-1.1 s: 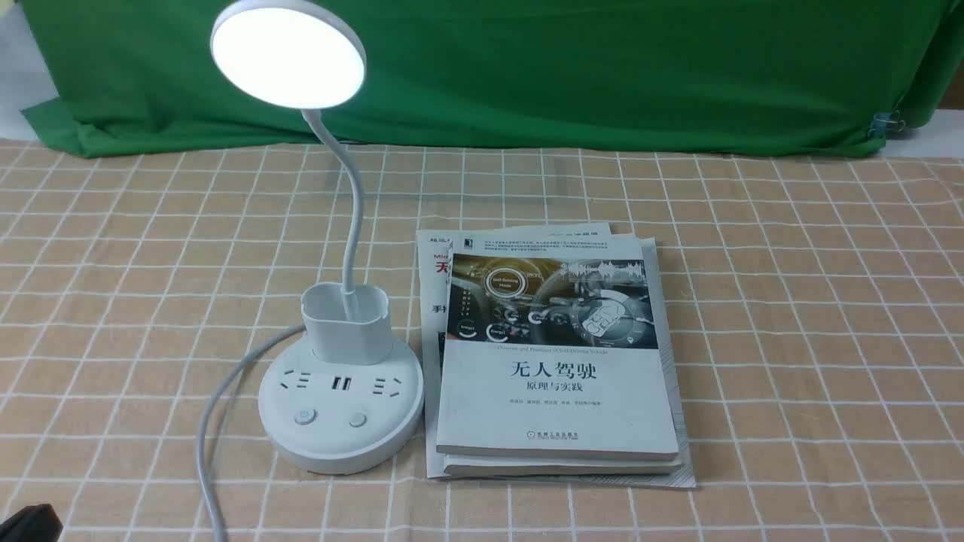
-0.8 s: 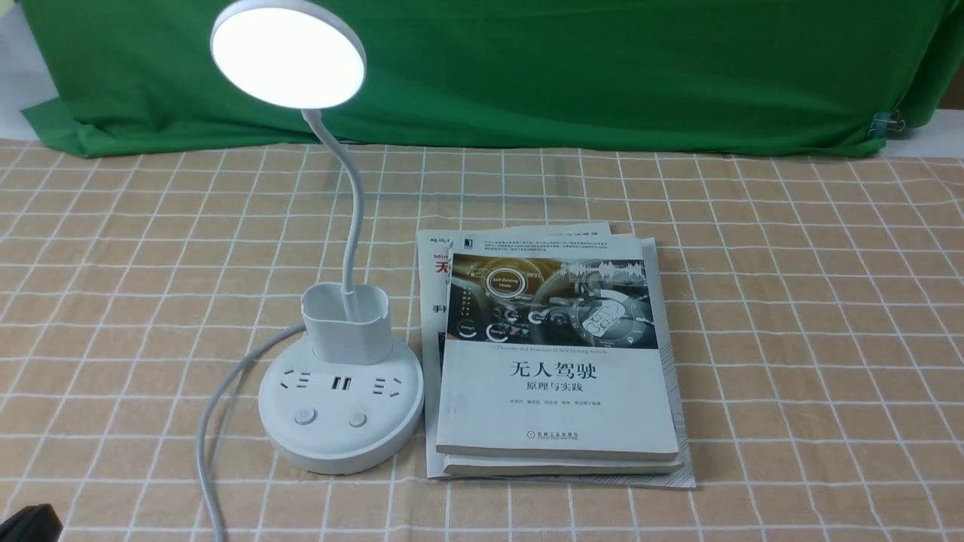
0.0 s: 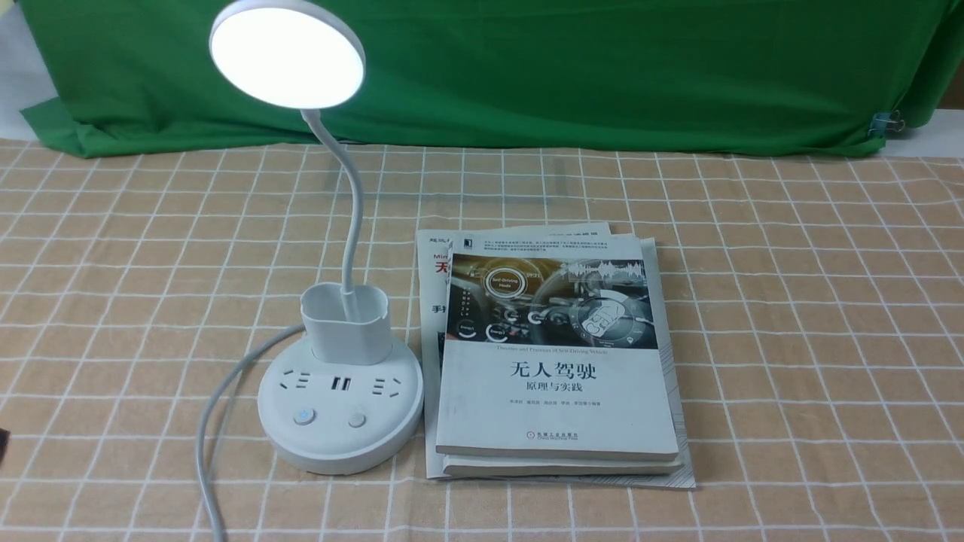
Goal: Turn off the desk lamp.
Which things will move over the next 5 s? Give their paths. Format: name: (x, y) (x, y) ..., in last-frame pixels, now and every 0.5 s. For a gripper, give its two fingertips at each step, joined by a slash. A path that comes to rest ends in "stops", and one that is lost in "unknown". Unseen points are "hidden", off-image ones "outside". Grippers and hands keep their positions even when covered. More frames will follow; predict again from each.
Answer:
robot's left gripper: outside (82, 400)/(82, 399) (248, 466)/(248, 466) (363, 401)/(363, 401) (364, 414)/(364, 414) (367, 412)/(367, 412) (352, 386)/(352, 386) (235, 402)/(235, 402) (201, 469)/(201, 469) (38, 464)/(38, 464) (39, 507)/(40, 507)

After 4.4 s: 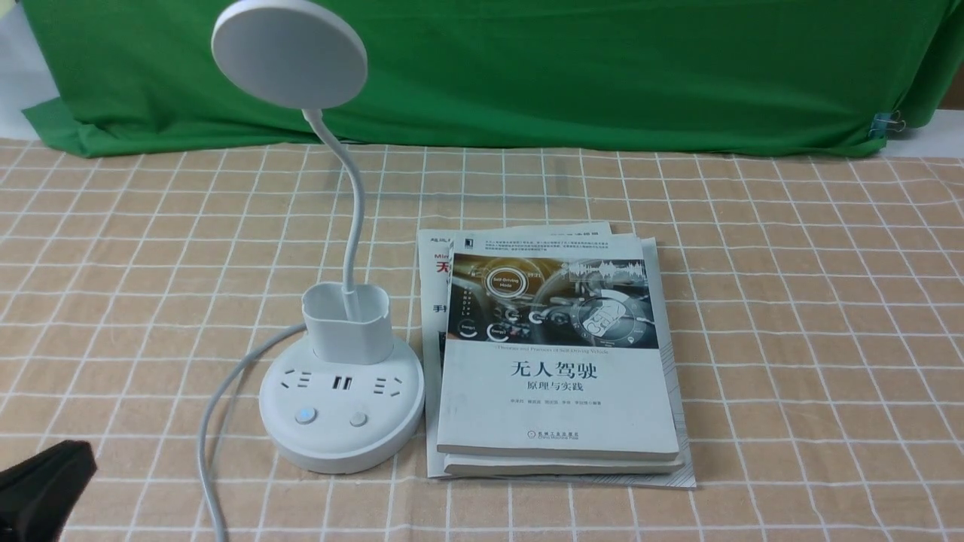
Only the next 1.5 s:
robot's left gripper: (78, 449)/(78, 449) (33, 504)/(33, 504) (41, 507)/(41, 507) (41, 507)/(41, 507)

